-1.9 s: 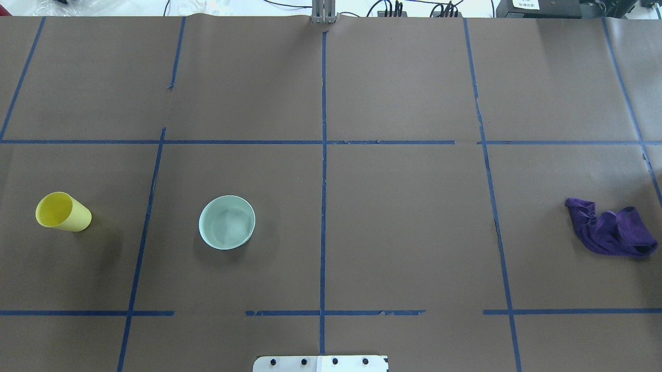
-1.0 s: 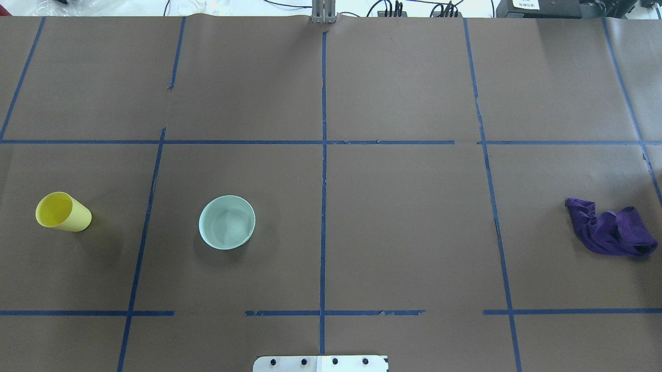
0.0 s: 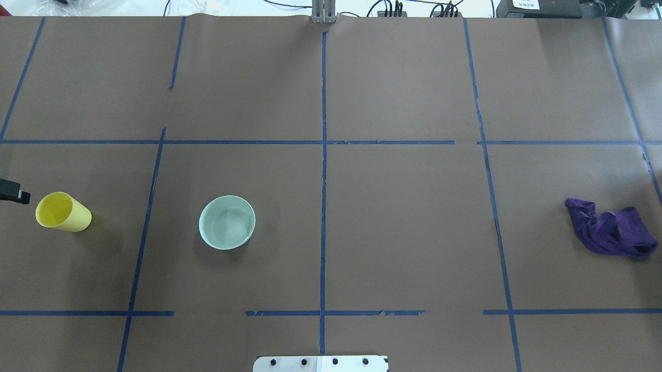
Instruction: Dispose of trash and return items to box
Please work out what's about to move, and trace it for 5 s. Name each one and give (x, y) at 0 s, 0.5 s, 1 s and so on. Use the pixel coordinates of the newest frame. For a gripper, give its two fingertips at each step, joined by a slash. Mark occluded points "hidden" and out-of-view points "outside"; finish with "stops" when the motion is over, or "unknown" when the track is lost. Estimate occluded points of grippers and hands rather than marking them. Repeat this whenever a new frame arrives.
yellow cup: (63, 212) (63, 212) (63, 212) (56, 205) (33, 182) (18, 167) hidden hidden hidden hidden hidden
purple cloth: (611, 229) (611, 229) (611, 229) (611, 229) (611, 229) (611, 229) (611, 229) (611, 229) (611, 229) (608, 225) (623, 203)
robot's left gripper: outside/(26, 198) (14, 216)/(52, 212) (31, 220)/(66, 218) (55, 219)/(58, 218) (39, 202)/(40, 202) outside outside outside outside outside outside
robot's right gripper: outside outside outside outside outside (640, 172)/outside (597, 193)/(634, 197) (585, 222)/(624, 222) (589, 232)/(618, 232) (603, 228)/(605, 228) (630, 201)/(632, 201)

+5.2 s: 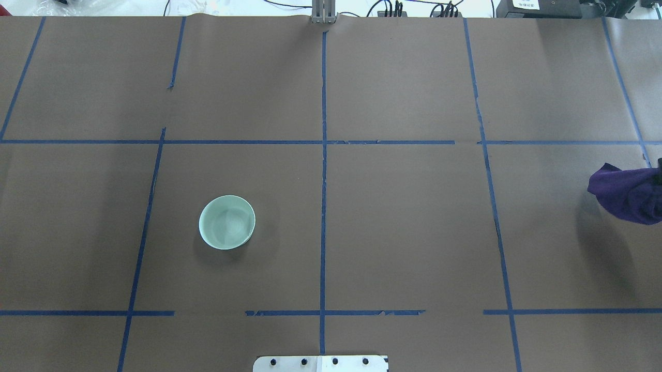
robot's left gripper: outside outside outside outside outside outside outside outside outside/(36, 94) (55, 127)/(97, 125) (122, 176)/(162, 170)
robot's right gripper: (655, 180)/(657, 180) outside outside outside outside outside outside outside outside outside outside

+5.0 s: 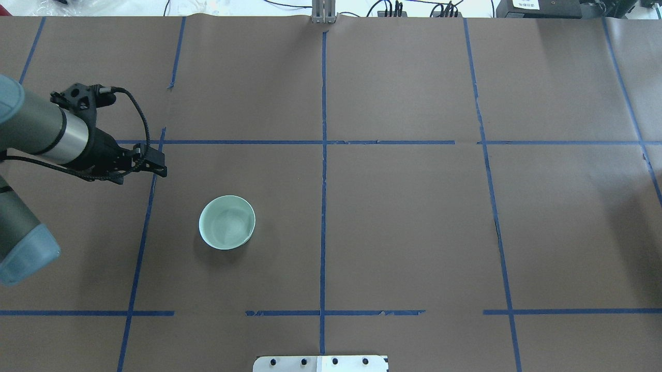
pale green bowl: (227, 222) (227, 222) (228, 223) (229, 224) (211, 196) (133, 152) (32, 124) hidden hidden hidden hidden
robot's left gripper: (125, 179)/(165, 173) (177, 221)/(216, 213) (189, 235)/(224, 228) (205, 232)/(211, 230) (190, 205)/(191, 205) (110, 154)/(111, 154) outside outside outside outside outside

